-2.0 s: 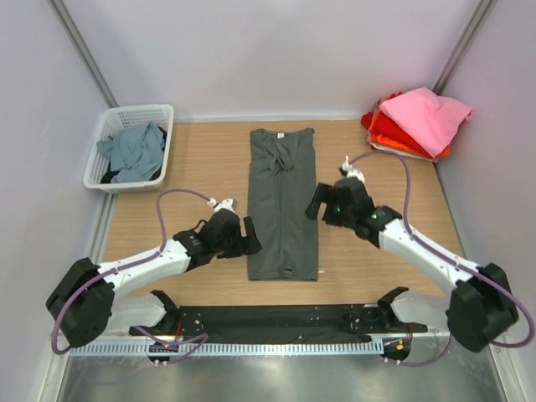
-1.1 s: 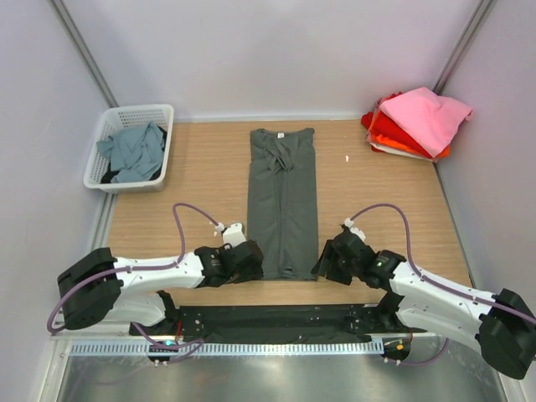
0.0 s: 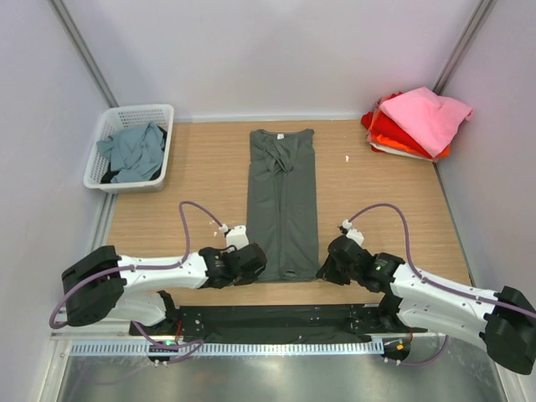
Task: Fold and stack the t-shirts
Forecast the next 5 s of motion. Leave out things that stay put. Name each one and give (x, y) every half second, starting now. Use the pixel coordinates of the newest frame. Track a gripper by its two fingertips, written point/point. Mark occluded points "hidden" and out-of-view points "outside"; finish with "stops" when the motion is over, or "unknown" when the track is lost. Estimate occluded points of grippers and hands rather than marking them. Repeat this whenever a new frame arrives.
dark grey t-shirt: (283, 206) (282, 195) (281, 183) (282, 179) (282, 178) (282, 178) (282, 178) (283, 179) (283, 188) (281, 202) (278, 194)
robot's left gripper: (251, 274)/(252, 274) (255, 230)/(256, 230) (252, 198)/(253, 198) (256, 177)/(256, 177) (232, 166)/(247, 162) (232, 206)/(246, 200) (240, 222)/(254, 216) (247, 220)/(252, 217) (254, 230)/(255, 229) (247, 243)/(248, 243) (246, 211)/(247, 211)
robot's right gripper: (318, 275)/(318, 275) (303, 228)/(304, 228) (313, 197)/(313, 197) (312, 182)/(312, 182) (314, 162)/(333, 169) (311, 204)/(329, 212) (309, 221)/(320, 228) (309, 223)/(313, 225) (314, 230)/(315, 231) (319, 244)/(319, 244) (313, 205)/(314, 205)

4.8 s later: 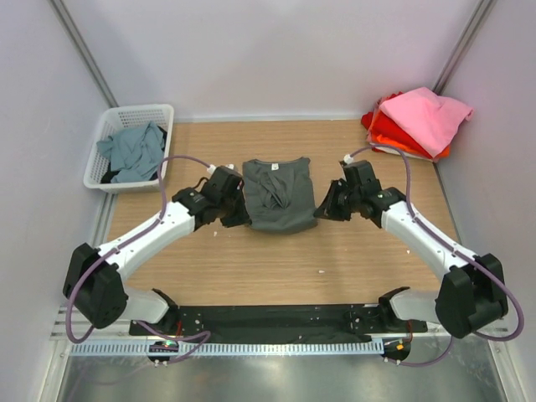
dark grey t-shirt: (279, 196) (277, 189) (278, 178) (278, 178) (276, 179) (302, 160) (344, 125) (360, 112) (388, 98) (406, 94) (415, 96)
robot's left gripper: (250, 221)/(250, 221) (243, 180)/(244, 180) (228, 164)/(246, 151) (224, 186)/(244, 174) (232, 228)/(251, 220) (230, 232)/(248, 225) (233, 231)/(250, 226) stops
robot's right gripper: (316, 215)/(316, 215) (307, 177)/(307, 177) (300, 144)/(321, 154) (308, 156)/(327, 168) (289, 161)/(296, 165) (297, 161)/(297, 161) (340, 105)/(341, 105) (364, 90)/(364, 91) (398, 72)/(399, 73) (418, 67)/(418, 67) (441, 70)/(441, 71)

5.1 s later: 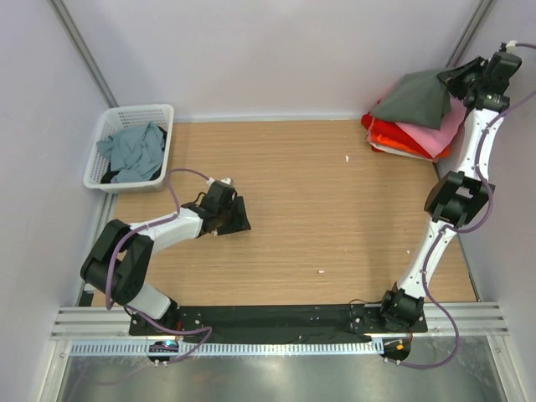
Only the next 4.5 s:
dark grey t-shirt: (415, 99) (415, 105) (422, 105) (420, 106) stops
robot's left gripper: (236, 230)/(250, 227) (236, 229)/(250, 226) (237, 229)/(249, 226) (238, 228)/(249, 226) (238, 228)/(249, 226) (238, 227)/(249, 225) (238, 227)/(249, 225) (235, 227)/(249, 225) (217, 228)/(242, 221) (215, 230)/(240, 221)
robot's right gripper: (440, 76)/(441, 77) (445, 90)/(446, 91) (454, 93)/(459, 96) (450, 95)/(466, 105) (446, 115)/(466, 134) (498, 87)/(516, 115) (349, 117)/(372, 130) (293, 207)/(317, 209) (293, 221)/(314, 222) (293, 222)/(313, 222)

